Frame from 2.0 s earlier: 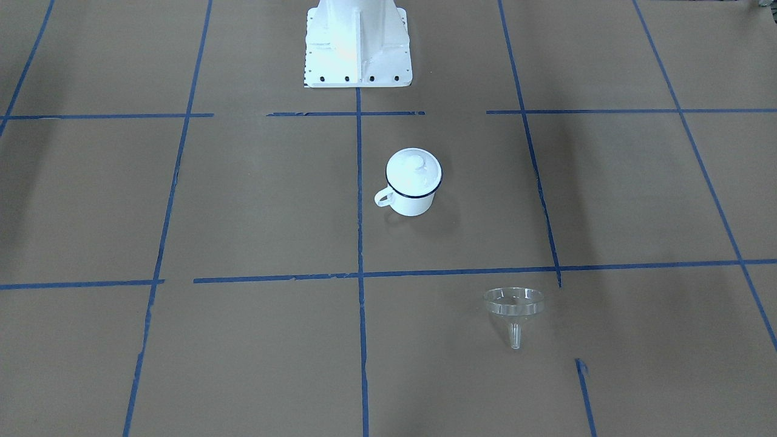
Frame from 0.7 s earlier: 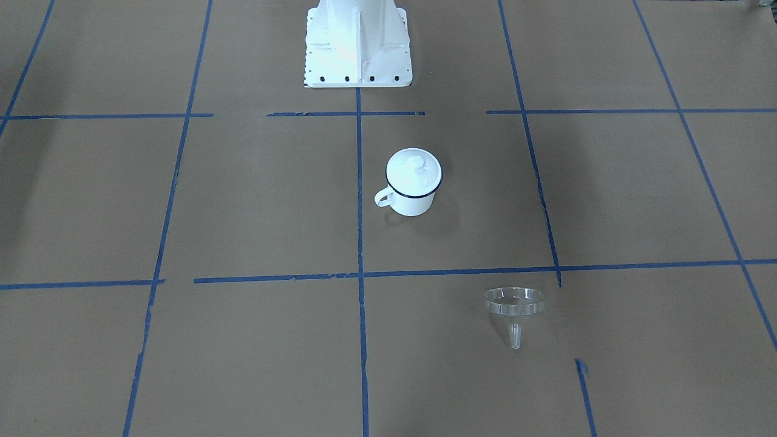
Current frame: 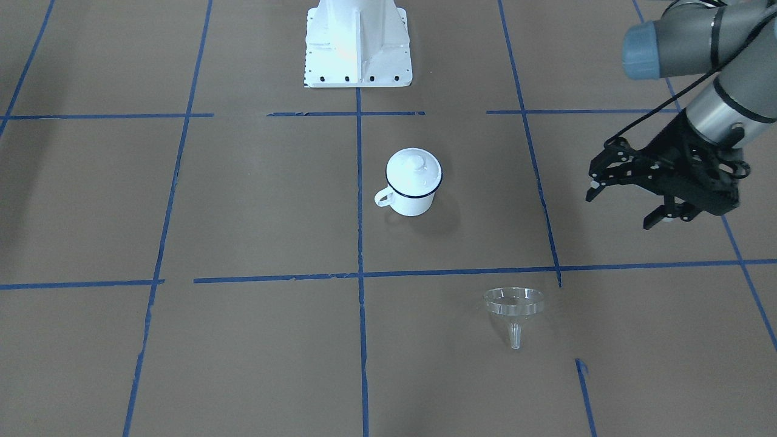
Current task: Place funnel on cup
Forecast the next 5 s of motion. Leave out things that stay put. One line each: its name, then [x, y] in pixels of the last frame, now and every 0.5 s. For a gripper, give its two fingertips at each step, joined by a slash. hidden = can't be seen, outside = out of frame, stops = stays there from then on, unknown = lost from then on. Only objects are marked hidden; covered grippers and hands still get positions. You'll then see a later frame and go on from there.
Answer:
white round lid: [414, 170] [414, 170] [414, 170] [414, 170] [414, 170] [414, 169] [414, 168] [419, 168] [454, 168] [479, 179] [493, 203]
robot's left gripper: [645, 225]/[592, 199] [537, 190]/[488, 174] [479, 173]/[431, 163] [451, 162]/[403, 159] [439, 158]/[395, 157] [431, 163]/[403, 163] [425, 163]/[407, 163] [425, 158]/[408, 157] [458, 152]/[440, 151] [500, 169]/[484, 167] [515, 197]/[498, 196]

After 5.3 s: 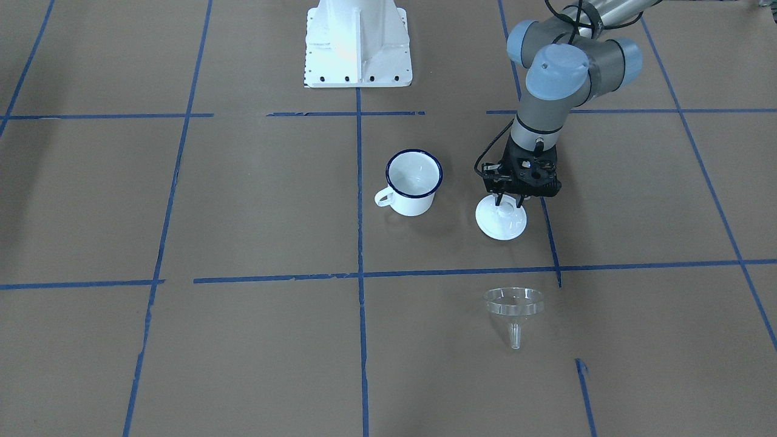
clear funnel: [514, 311] [514, 311] [514, 311] [514, 311] [514, 311] [522, 314] [531, 317] [519, 276] [500, 216] [476, 163] [430, 146]
robot's left gripper: [516, 205]/[498, 203] [530, 202]/[486, 199] [515, 218]/[475, 227] [510, 269]/[485, 288] [512, 298]/[491, 320] [509, 308]/[494, 325] [515, 324]/[514, 325] [536, 277]/[535, 277] [529, 211]/[527, 211] [442, 155]/[441, 156] [400, 144]/[398, 144]

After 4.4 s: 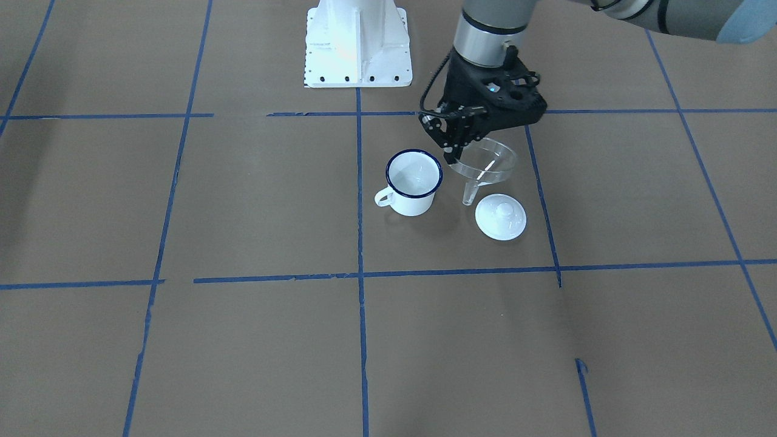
clear funnel: [483, 165] [436, 148] [425, 152] [420, 160] [414, 168] stops
robot's left gripper: [453, 162]/[451, 162] [403, 142]/[401, 143] [396, 148]/[394, 148] [395, 145]/[385, 147] [421, 135]/[375, 140] [478, 167]/[428, 167] [655, 219]/[597, 210] outside/[767, 214] outside outside outside

